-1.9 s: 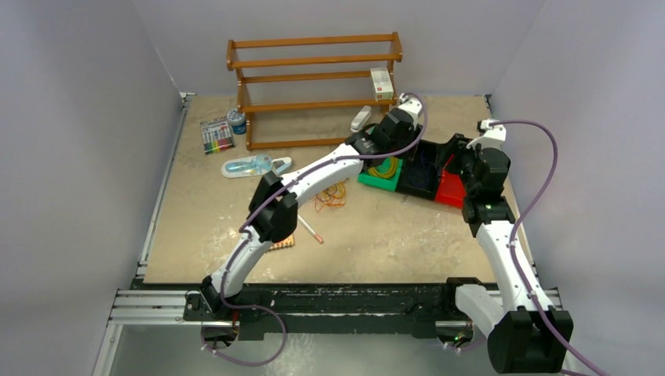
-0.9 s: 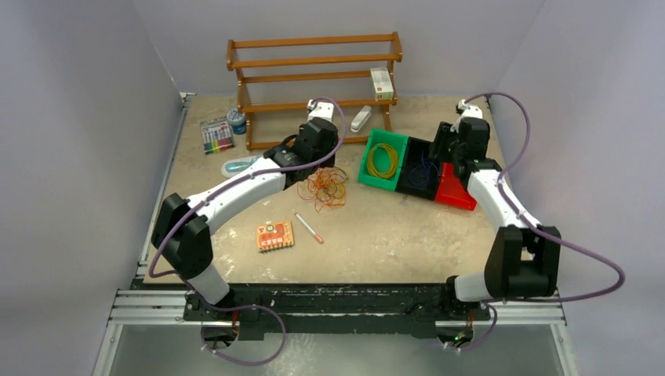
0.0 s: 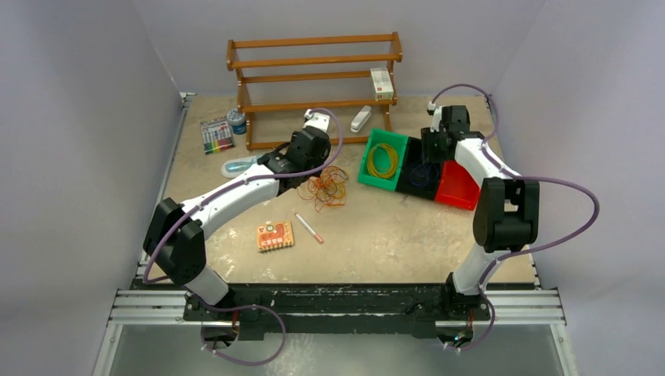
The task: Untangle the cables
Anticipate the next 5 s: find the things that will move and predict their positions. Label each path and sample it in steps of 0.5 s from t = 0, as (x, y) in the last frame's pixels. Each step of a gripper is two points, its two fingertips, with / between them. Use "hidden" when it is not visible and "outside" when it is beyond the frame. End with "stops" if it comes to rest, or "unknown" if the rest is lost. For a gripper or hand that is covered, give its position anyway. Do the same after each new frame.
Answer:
tangled yellow cable bundle: (327, 186) (327, 186) (327, 186) (327, 186) (327, 186) (327, 186) (327, 186) (327, 186) (326, 185) (321, 180) (317, 177)
thin orange cable: (323, 187) (323, 187) (323, 187) (323, 187) (323, 187) (323, 187) (323, 187) (323, 186) (320, 182) (317, 173) (315, 169)
robot's left gripper: (301, 158)/(315, 162) (301, 158)/(314, 162) (300, 158)/(314, 162) (297, 156)/(312, 160) (297, 156)/(313, 159) (294, 172)/(307, 172) (283, 182)/(295, 180) (293, 188)/(302, 186) (295, 185)/(296, 185) (297, 137)/(298, 137) (312, 133)/(314, 133)
robot's right gripper: (424, 159)/(436, 158) (426, 162)/(428, 161) (420, 167)/(420, 167) (425, 147)/(432, 147) (426, 141)/(436, 139) (394, 150)/(403, 147) (383, 151)/(391, 149) (378, 149)/(386, 147) (376, 145)/(385, 143) (378, 141)/(396, 135) (367, 141)/(383, 132)

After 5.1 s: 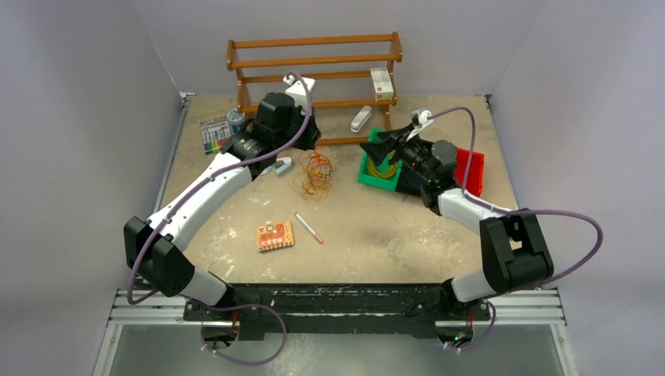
tangled yellow cable bundle: (316, 177) (326, 181) (325, 181) (320, 185) (316, 190) (314, 192) (316, 191) (321, 189) stops
thin orange cable: (315, 168) (329, 171) (328, 170) (323, 158) (321, 132) (320, 87) (320, 91) (311, 120) (331, 139) (334, 140) (338, 146)
thin orange cable: (316, 175) (327, 180) (325, 181) (319, 187) (314, 191) (312, 192) (314, 191) stops
robot's left gripper: (320, 134)/(321, 134) (331, 141)/(332, 141) (331, 141)/(332, 141) (330, 116)/(331, 117) (311, 77)/(312, 77) (291, 43)/(293, 43) (292, 48)/(293, 48) (292, 81)/(294, 81) (322, 110)/(323, 111) (331, 119)/(332, 120) (332, 121)/(333, 121)
robot's right gripper: (360, 142)/(375, 133) (338, 144)/(351, 133) (324, 142)/(336, 131) (310, 154)/(319, 145) (306, 173)/(315, 165) (304, 187)/(312, 179) (313, 180)/(323, 168) (343, 177)/(360, 161) (350, 151)/(373, 127) (330, 148)/(350, 121) (322, 141)/(339, 119)

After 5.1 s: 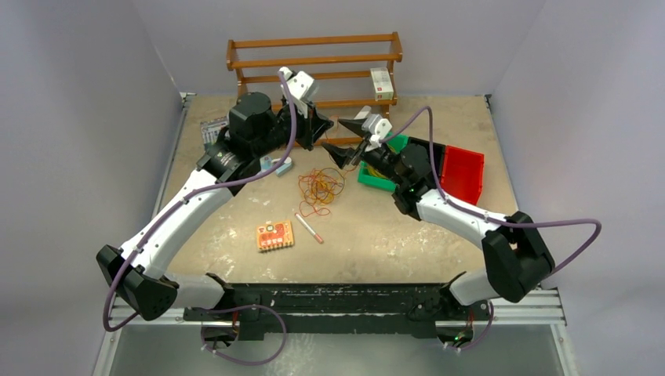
thin orange cable: (339, 149) (335, 141) (348, 127) (393, 113) (450, 126) (459, 151) (457, 165) (457, 174) (457, 175) (457, 176) hidden
robot's left gripper: (332, 121)/(333, 122) (331, 120)/(332, 121) (324, 121)/(331, 125) (319, 126)/(332, 131) (310, 133)/(325, 137) (305, 137)/(320, 140) (301, 135)/(315, 137) (300, 135)/(314, 137) (298, 135)/(312, 137) (302, 150)/(315, 151) (307, 165)/(319, 166)
robot's right gripper: (322, 141)/(337, 120) (323, 136)/(327, 130) (332, 130)/(332, 130) (390, 111)/(390, 111) (447, 125)/(447, 125) (455, 144)/(455, 144) (455, 152)/(455, 152) (455, 154)/(460, 158) (461, 143)/(470, 150) (435, 135)/(445, 138) (393, 151)/(403, 151)

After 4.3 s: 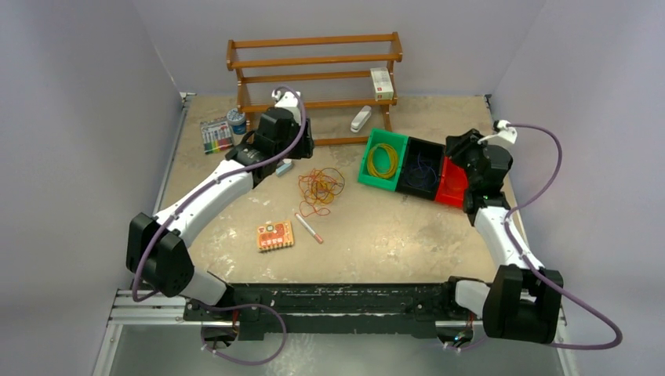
tangled yellow cable bundle: (321, 189) (321, 189) (321, 189) (321, 189) (315, 183) (308, 175) (311, 176) (315, 178) (318, 179) (321, 181) (323, 182)
thin orange cable: (317, 189) (317, 189) (317, 189) (316, 188) (312, 180) (310, 170) (313, 170) (316, 170) (317, 162) (315, 140) (314, 122)
robot's left gripper: (300, 143)/(313, 144) (305, 164)/(317, 165) (312, 173)/(320, 174) (316, 174)/(317, 174) (312, 154)/(313, 154) (309, 141)/(310, 141) (315, 139)/(316, 140) (320, 140)/(321, 140) (323, 139)/(324, 140) (314, 110)/(315, 110) (307, 90)/(308, 91)
robot's right gripper: (448, 137)/(459, 142) (397, 148)/(407, 147) (392, 151)/(401, 150) (391, 151)/(400, 150) (384, 145)/(395, 142) (348, 148)/(362, 135) (320, 161)/(333, 143) (313, 158)/(326, 138) (309, 150)/(316, 141) (311, 171)/(317, 163) (316, 190)/(322, 182)

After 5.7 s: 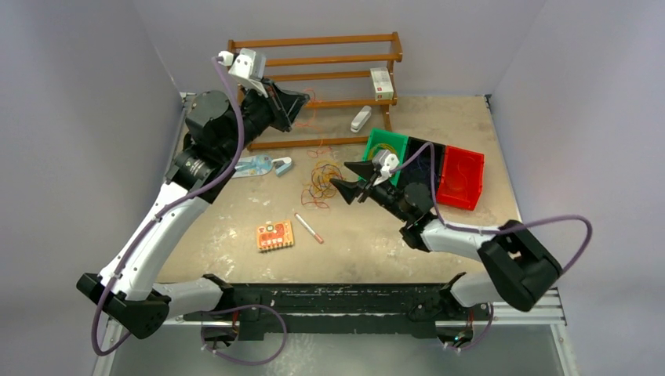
thin orange cable: (314, 128) (318, 127) (322, 127) (323, 127) (364, 129) (425, 148) (445, 156) (451, 164) (457, 171) stops
robot's left gripper: (306, 94)/(308, 94) (312, 105)/(313, 106) (315, 106)/(316, 107) (315, 106)/(316, 107) (351, 118)/(352, 118) (413, 127)/(414, 128) (441, 153)/(442, 153) (460, 165)/(460, 165) (459, 167)/(460, 167) (456, 166)/(462, 169) (444, 144)/(454, 149)
robot's right gripper: (330, 178)/(343, 163) (328, 162)/(342, 148) (314, 157)/(326, 148) (324, 147)/(324, 147) (386, 131)/(386, 131) (438, 137)/(438, 137) (461, 149)/(461, 149) (469, 155)/(469, 155) (470, 157)/(470, 157) (469, 157)/(469, 157) (475, 158)/(475, 158)

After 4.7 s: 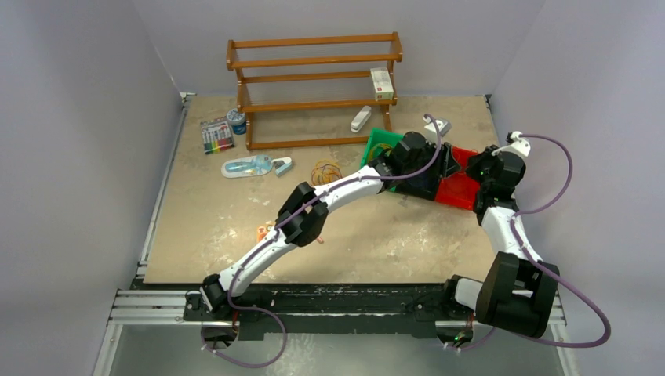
robot's left gripper: (453, 163)/(461, 168) (435, 121)/(445, 126) (424, 130)/(435, 135) (413, 122)/(425, 127) (382, 121)/(396, 125) (322, 143)/(337, 146) (304, 153)/(321, 155) (290, 163)/(305, 162) (285, 166)/(300, 165) stops
robot's right gripper: (471, 157)/(471, 157) (476, 161)/(476, 161) (480, 164)/(480, 164) (491, 163)/(491, 163) (471, 165)/(471, 165) (462, 159)/(470, 163) (466, 137)/(479, 142) (376, 138)/(387, 135) (336, 148)/(342, 144) (336, 160)/(341, 157) (333, 161)/(340, 157)

